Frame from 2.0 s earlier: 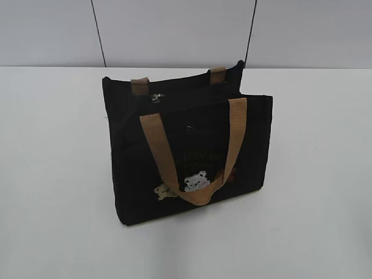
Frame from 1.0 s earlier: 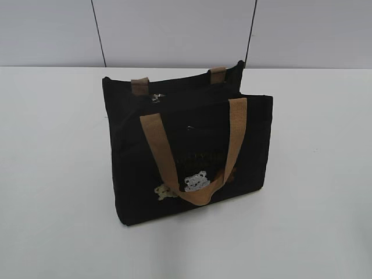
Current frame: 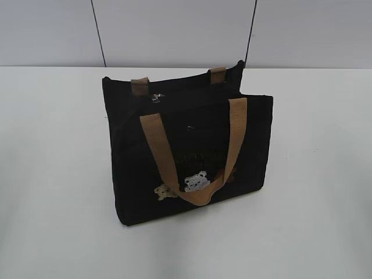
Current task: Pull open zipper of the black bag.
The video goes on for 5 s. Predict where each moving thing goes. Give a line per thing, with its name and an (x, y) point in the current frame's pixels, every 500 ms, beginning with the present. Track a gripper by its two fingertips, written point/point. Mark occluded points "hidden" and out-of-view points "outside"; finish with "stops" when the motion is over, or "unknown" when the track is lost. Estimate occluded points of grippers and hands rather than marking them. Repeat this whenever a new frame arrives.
robot's left gripper: outside outside (70, 71)/(77, 88) (99, 77)/(103, 92) (109, 80)/(112, 96) (113, 84)/(113, 86) (113, 83)/(114, 86) (114, 86)/(114, 88) stops
robot's right gripper: outside outside (333, 15)/(360, 15) (221, 0)/(251, 5) (166, 23)/(194, 30) (157, 55)/(184, 62) (162, 87)/(189, 92) (156, 98)/(182, 104) (153, 101)/(172, 105) (156, 102)/(164, 104) (166, 98)/(168, 99)

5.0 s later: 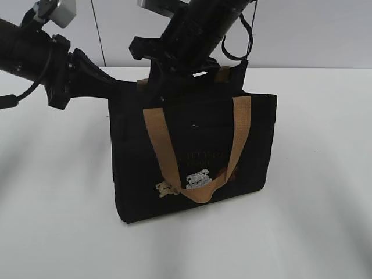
metal zipper pull: (161, 99) (163, 100) (164, 101) (164, 108) (165, 107) (165, 107) (164, 106) (184, 90) (222, 78) (229, 76) (225, 79)
robot's left gripper: (116, 87)/(116, 89) (117, 87)/(117, 89) (116, 91)/(116, 93) (114, 92)/(114, 94) (114, 92)/(114, 94) (114, 92)/(114, 94) (114, 91)/(114, 94) (114, 91)/(114, 93) (112, 94)/(112, 96) (112, 93)/(112, 95) (54, 57)/(75, 70)
robot's right gripper: (166, 98)/(168, 99) (168, 97)/(170, 97) (170, 98)/(172, 99) (176, 101)/(183, 102) (171, 100)/(188, 100) (174, 104)/(186, 104) (177, 102)/(177, 102) (187, 66)/(187, 66) (236, 69)/(236, 69) (240, 63)/(242, 63) (241, 22)/(268, 10)

